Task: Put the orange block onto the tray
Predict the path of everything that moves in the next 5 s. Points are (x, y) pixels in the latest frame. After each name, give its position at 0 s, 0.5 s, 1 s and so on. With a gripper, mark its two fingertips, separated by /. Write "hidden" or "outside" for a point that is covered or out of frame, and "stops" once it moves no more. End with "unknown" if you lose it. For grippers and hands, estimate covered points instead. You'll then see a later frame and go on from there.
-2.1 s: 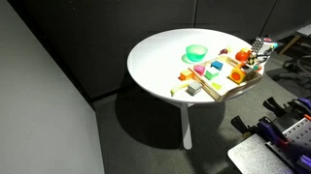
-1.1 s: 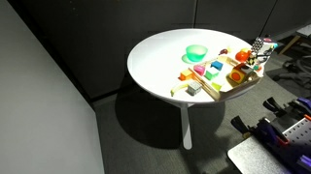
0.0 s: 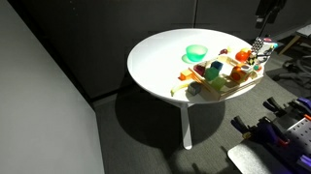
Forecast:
gripper: (271, 24)/(259, 29) (252, 29)/(239, 34) (240, 39)/(226, 44) (230, 44)/(217, 49) (229, 45)/(216, 50) (227, 48)/(214, 53) (214, 54)/(203, 60) (204, 58)/(195, 65) (197, 63)/(189, 71) (191, 65)/(183, 73) (188, 66)/(180, 74)

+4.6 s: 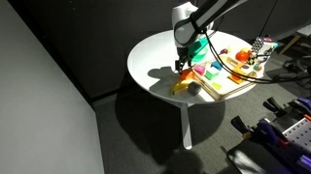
orange block: (187, 75) (187, 75) (187, 75) (187, 75) (186, 75) (185, 75) (186, 73) (187, 67) (196, 65) (206, 63) (213, 65)
gripper: (190, 66)/(182, 73) (188, 67)/(180, 74) (188, 67)/(180, 75) (187, 68)/(180, 75) (187, 70)/(180, 76) (186, 70)/(181, 75) (187, 67)/(182, 71) (188, 62)/(183, 66) (195, 58)/(190, 62) (207, 57)/(201, 62) (213, 63)/(208, 68)

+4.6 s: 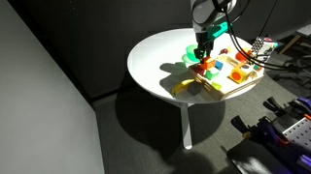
orange block: (207, 63) (214, 65) (221, 68) (228, 70) (227, 74) (226, 76) stops
gripper: (209, 58)/(203, 63) (215, 64)/(209, 69) (220, 67)/(214, 72) (228, 65)/(222, 69) (235, 61)/(225, 67) (235, 58)/(224, 64) (234, 54)/(221, 60) (237, 52)/(224, 57) (240, 48)/(225, 54) (240, 42)/(224, 48) (240, 41)/(224, 48)

